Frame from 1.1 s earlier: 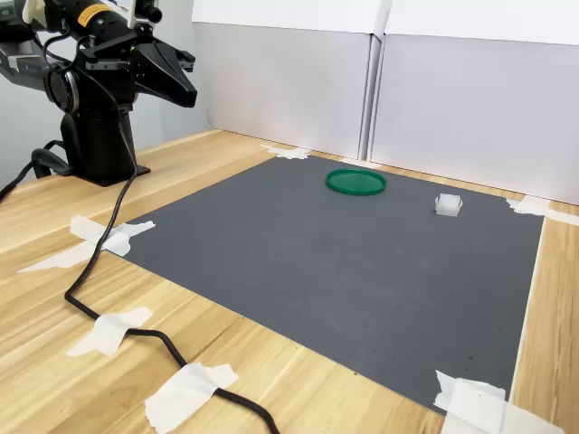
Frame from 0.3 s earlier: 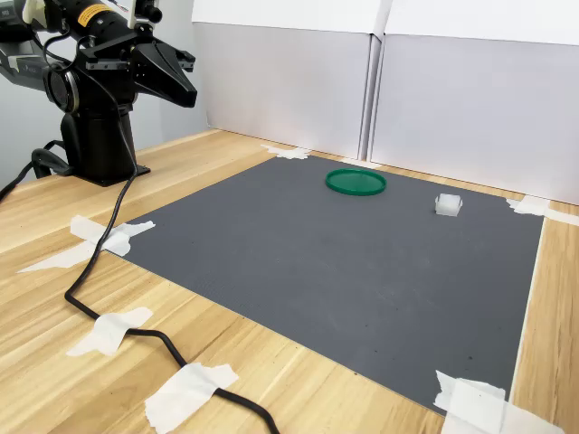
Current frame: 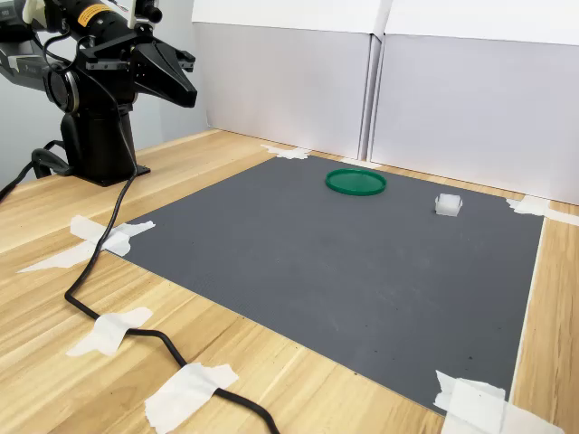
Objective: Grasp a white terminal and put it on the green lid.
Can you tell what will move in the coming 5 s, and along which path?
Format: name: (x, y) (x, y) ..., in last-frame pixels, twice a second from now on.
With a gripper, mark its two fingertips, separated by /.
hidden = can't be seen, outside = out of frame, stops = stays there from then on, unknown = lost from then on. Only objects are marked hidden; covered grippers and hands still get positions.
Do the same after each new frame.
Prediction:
white terminal: (448, 204) (448, 204) (448, 204) (448, 204) (448, 204) (448, 204) (448, 204) (448, 204) (448, 204) (447, 202) (427, 163)
black robot gripper: (191, 105)/(194, 102) (191, 104)/(195, 101) (193, 84)/(197, 81) (215, 79)/(220, 75) (254, 109)/(260, 105) (305, 144)/(315, 138) (392, 142)/(403, 129) (442, 178)/(449, 162) (448, 208)/(454, 191) (446, 210)/(450, 199) (426, 170)/(431, 161)

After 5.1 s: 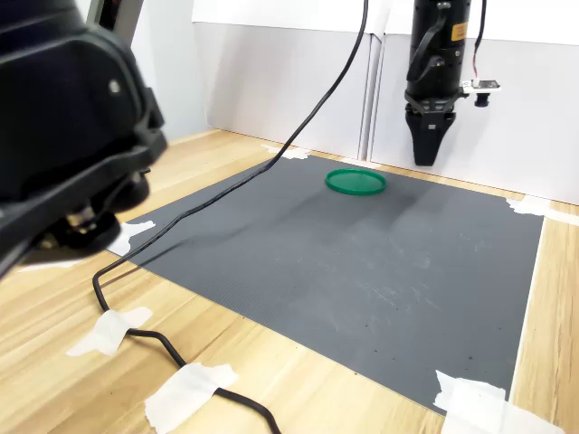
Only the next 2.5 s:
white terminal: (424, 157) (362, 163) (349, 170) stops
black robot gripper: (423, 165)/(428, 156) (361, 169)/(366, 161) (352, 173)/(360, 161) (315, 145)/(323, 135) (268, 110)/(275, 103) (241, 89)/(246, 84)

